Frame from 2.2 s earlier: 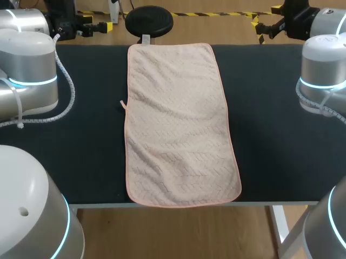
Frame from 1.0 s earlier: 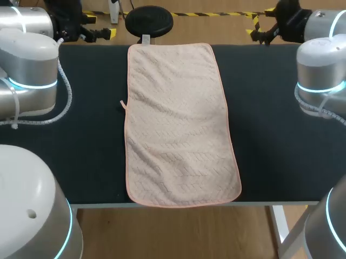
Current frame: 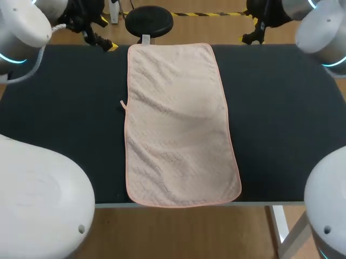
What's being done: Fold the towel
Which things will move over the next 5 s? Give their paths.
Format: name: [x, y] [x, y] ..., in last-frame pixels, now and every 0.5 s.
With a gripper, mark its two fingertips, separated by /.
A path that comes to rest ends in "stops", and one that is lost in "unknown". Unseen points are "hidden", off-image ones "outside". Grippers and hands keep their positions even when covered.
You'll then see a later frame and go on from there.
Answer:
robot's left gripper: [109, 26]/[117, 47] [133, 51]/[138, 72] [141, 73]/[143, 92] [147, 88]/[148, 106] [149, 94]/[149, 110] [147, 96]/[147, 113] [144, 96]/[145, 113] [144, 99]/[144, 115] [144, 100]/[144, 116] [145, 105]/[145, 111] [145, 107]/[145, 107]
robot's right gripper: [237, 41]/[243, 17] [223, 64]/[226, 43] [221, 89]/[218, 69] [218, 99]/[216, 80] [216, 102]/[213, 83] [217, 105]/[214, 86] [214, 113]/[211, 94] [214, 112]/[212, 95] [214, 113]/[212, 96] [214, 110]/[213, 101] [214, 106]/[214, 106]

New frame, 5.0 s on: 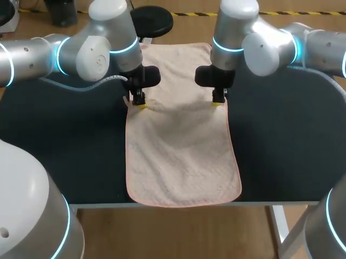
pink towel: [180, 125] [180, 120] [178, 93] [176, 66] [174, 40] [174, 41] [175, 60] [176, 79] [176, 94] [176, 97] [176, 93]
robot's left gripper: [145, 107]/[145, 107] [146, 87]/[147, 88] [138, 52]/[138, 52] [138, 8]/[138, 9] outside outside [141, 25]/[141, 25] [142, 62]/[142, 62] [142, 86]/[142, 86] [142, 86]/[142, 86] [141, 73]/[141, 74]
robot's right gripper: [214, 106]/[214, 106] [214, 87]/[214, 86] [218, 48]/[218, 48] [220, 8]/[220, 7] outside outside [214, 12]/[214, 11] [216, 51]/[216, 50] [213, 76]/[213, 76] [211, 80]/[212, 80] [212, 71]/[212, 70]

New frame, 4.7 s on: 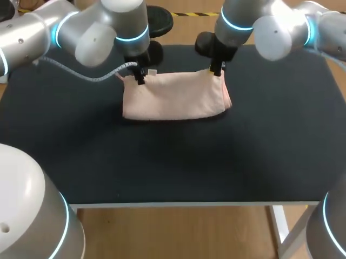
robot's left gripper: [141, 79]/[141, 80] [141, 73]/[141, 73] [141, 73]/[142, 75] [136, 61]/[141, 77] [133, 64]/[134, 83] [121, 72]/[122, 91] [118, 73]/[119, 92] stops
robot's right gripper: [211, 74]/[211, 74] [211, 69]/[211, 69] [209, 70]/[210, 67] [207, 74]/[212, 56] [210, 79]/[214, 59] [211, 85]/[212, 64] [212, 85]/[211, 64] [204, 78]/[209, 58] [212, 80]/[225, 66] [222, 82]/[238, 79] [218, 86]/[231, 92]

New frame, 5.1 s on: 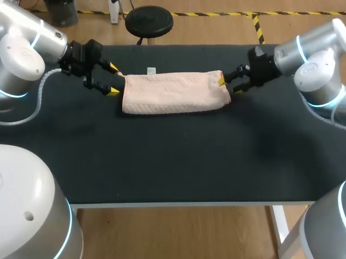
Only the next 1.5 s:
robot's right gripper: [218, 85]/[230, 92] [213, 86]/[225, 93] [207, 86]/[220, 93] [205, 88]/[212, 91]

